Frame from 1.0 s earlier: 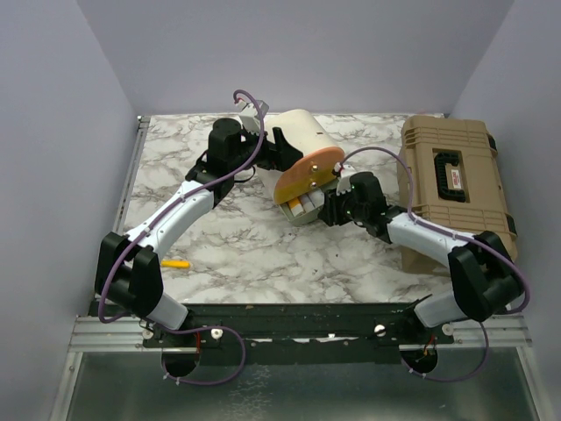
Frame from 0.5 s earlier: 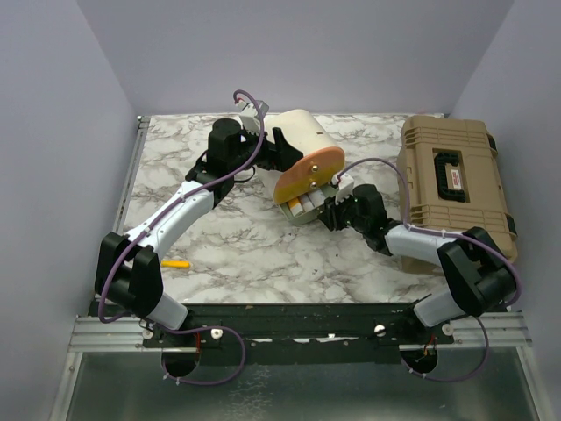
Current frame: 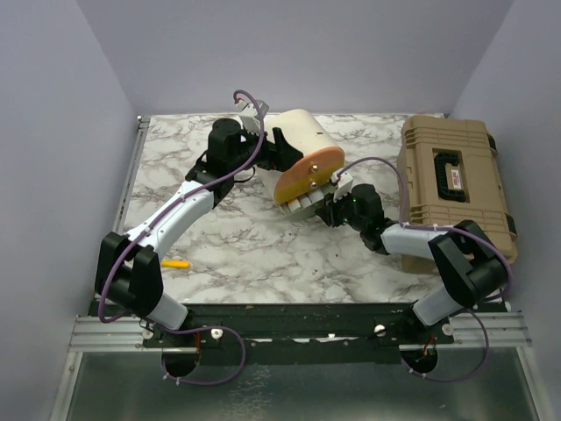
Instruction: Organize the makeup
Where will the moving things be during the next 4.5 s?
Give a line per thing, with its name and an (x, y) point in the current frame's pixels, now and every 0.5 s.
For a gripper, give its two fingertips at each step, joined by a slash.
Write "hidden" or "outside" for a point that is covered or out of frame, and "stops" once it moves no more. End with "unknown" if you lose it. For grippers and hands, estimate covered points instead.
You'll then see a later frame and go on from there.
cream rounded makeup organizer with drawers: (301, 161) (300, 158) (299, 157) (298, 157) (298, 157) (297, 157) (296, 157) (292, 160) (283, 166) (275, 173)
robot's left gripper: (284, 149)/(303, 154) (284, 149)/(303, 155) (283, 149)/(302, 155) (281, 147)/(301, 153) (280, 149)/(300, 155) (278, 151)/(299, 156) (263, 159)/(287, 162) (257, 171)/(281, 169) (243, 162)/(268, 158) (227, 161)/(256, 155)
robot's right gripper: (319, 208)/(322, 206) (313, 197)/(317, 195) (310, 194)/(314, 191) (308, 187)/(317, 180) (309, 176)/(318, 167) (313, 145)/(326, 133) (327, 129)/(342, 127) (326, 142)/(334, 143) (315, 169)/(322, 169) (321, 177)/(333, 176)

